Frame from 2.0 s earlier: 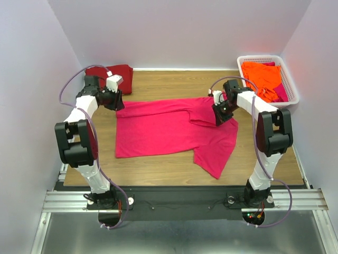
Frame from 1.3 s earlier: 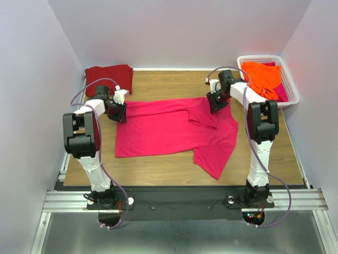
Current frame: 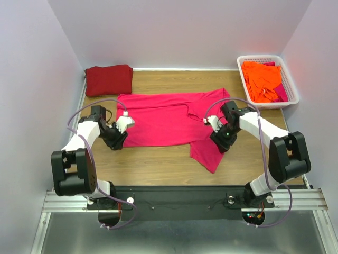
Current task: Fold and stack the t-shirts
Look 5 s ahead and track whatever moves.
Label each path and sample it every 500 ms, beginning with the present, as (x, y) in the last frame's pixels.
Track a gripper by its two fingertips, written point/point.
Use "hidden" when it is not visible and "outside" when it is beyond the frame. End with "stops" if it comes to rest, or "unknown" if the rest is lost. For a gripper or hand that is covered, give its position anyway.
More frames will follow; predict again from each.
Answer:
pink t-shirt: (179, 124) (179, 124) (179, 124) (178, 126) (178, 120) (177, 117) (177, 115) (177, 115) (177, 115) (179, 118) (181, 122)
left gripper: (115, 150)/(122, 148) (114, 152)/(120, 149) (111, 153)/(113, 151) (109, 153)/(112, 151) (107, 136)/(110, 135) (114, 122)/(116, 121) (114, 119)/(119, 118) (113, 128)/(120, 126) (115, 133)/(121, 131) (116, 135)/(119, 134) (113, 141)/(120, 141)
right gripper: (221, 153)/(228, 149) (223, 152)/(229, 150) (225, 150)/(228, 148) (229, 147)/(233, 147) (228, 128)/(232, 126) (223, 116)/(226, 115) (225, 113)/(230, 110) (230, 120)/(236, 117) (229, 127)/(235, 124) (235, 132)/(238, 129) (236, 133)/(243, 130)

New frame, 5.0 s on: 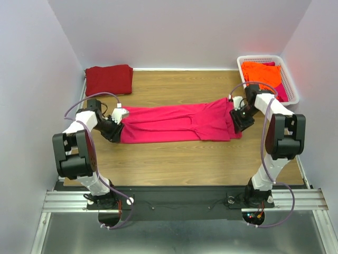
pink t-shirt: (181, 123) (181, 123) (181, 123) (181, 123) (181, 123) (181, 123) (181, 123) (181, 123) (180, 119) (176, 115) (177, 123)
left gripper: (112, 142)/(120, 142) (153, 138)/(165, 136) (186, 146)/(200, 145) (191, 145)/(198, 144) (188, 127)/(191, 125) (182, 111)/(190, 108) (179, 111)/(189, 108) (186, 116)/(195, 113) (148, 117)/(154, 114) (131, 126)/(135, 124) (140, 139)/(146, 137)
right gripper: (236, 133)/(243, 130) (229, 138)/(238, 135) (227, 139)/(236, 137) (228, 139)/(233, 137) (224, 120)/(228, 118) (218, 108)/(225, 108) (221, 110)/(230, 109) (227, 126)/(232, 125) (228, 118)/(232, 116) (221, 96)/(225, 95) (215, 89)/(220, 88)

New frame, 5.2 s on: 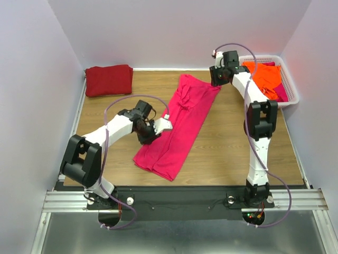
pink t-shirt: (177, 127) (177, 127) (179, 126) (182, 125) (182, 125) (182, 123) (182, 120) stops
left gripper: (144, 144)/(150, 143) (151, 136)/(156, 134) (155, 138)/(161, 137) (160, 141)/(166, 140) (163, 116)/(168, 115) (164, 100)/(169, 99) (159, 96)/(164, 94) (146, 123)/(157, 119) (141, 165)/(155, 165) (148, 174)/(160, 177) (150, 170)/(158, 171)
right gripper: (212, 86)/(219, 85) (204, 100)/(209, 98) (198, 97)/(203, 96) (193, 91)/(197, 90) (191, 94)/(196, 93) (190, 94)/(195, 93) (188, 88)/(194, 89) (197, 113)/(206, 116) (207, 158)/(220, 160) (203, 169)/(214, 170) (202, 168)/(207, 167)

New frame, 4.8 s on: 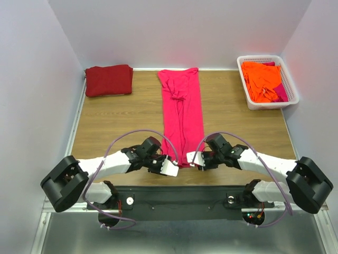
pink t-shirt: (182, 119) (182, 117) (181, 123) (182, 114) (182, 108) (182, 108) (182, 108) (181, 106) (179, 100) (182, 116) (182, 136)
left gripper: (150, 171)/(161, 174) (151, 168)/(154, 167) (147, 170)/(151, 169) (150, 136)/(153, 135) (151, 114)/(156, 113) (149, 110)/(158, 108) (161, 142)/(172, 138) (161, 142)/(170, 139) (157, 128)/(161, 125) (149, 141)/(152, 138) (145, 138)/(149, 136)
right gripper: (201, 169)/(207, 169) (203, 166)/(206, 165) (205, 166)/(208, 165) (202, 131)/(206, 131) (199, 109)/(202, 110) (201, 104)/(213, 110) (201, 133)/(214, 138) (200, 132)/(211, 135) (201, 119)/(206, 121) (207, 129)/(210, 130) (206, 131)/(210, 132)

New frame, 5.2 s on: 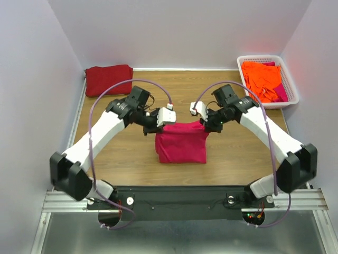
pink t-shirt: (182, 142) (184, 136) (186, 133) (186, 133) (186, 133) (186, 132) (185, 132) (182, 134) stops
left gripper: (145, 135)/(148, 133) (156, 121)/(162, 121) (152, 120)/(161, 120) (152, 134)/(162, 133) (158, 150)/(166, 153) (160, 151)/(165, 153) (157, 148)/(162, 150) (149, 145)/(157, 149) (159, 118)/(169, 118) (163, 114)/(170, 113) (159, 115)/(168, 113)
right gripper: (205, 131)/(209, 131) (203, 120)/(208, 120) (204, 116)/(211, 117) (207, 125)/(214, 124) (207, 149)/(215, 148) (207, 150)/(212, 149) (209, 147)/(213, 146) (209, 147)/(217, 147) (200, 114)/(209, 112) (197, 114)/(204, 113) (198, 107)/(207, 106)

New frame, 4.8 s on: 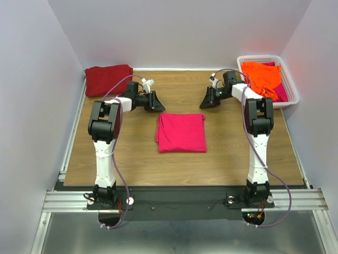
pink t-shirt: (182, 133) (182, 133) (183, 124) (189, 120) (189, 120) (189, 120) (189, 120) (189, 120) (188, 119) (186, 121) (185, 121)
left gripper: (158, 111)/(165, 110) (161, 120)/(172, 118) (161, 125)/(168, 124) (142, 114)/(153, 107) (139, 118)/(148, 111) (138, 119)/(148, 114) (134, 118)/(145, 114) (145, 125)/(156, 118) (161, 127)/(165, 120) (162, 130)/(167, 124) (162, 126)/(166, 123)
right gripper: (200, 107)/(208, 107) (195, 105)/(206, 105) (197, 114)/(204, 114) (183, 116)/(191, 116) (166, 132)/(177, 138) (164, 135)/(176, 142) (162, 138)/(174, 145) (168, 132)/(176, 137) (173, 127)/(178, 130) (171, 126)/(176, 128) (170, 126)/(175, 129)

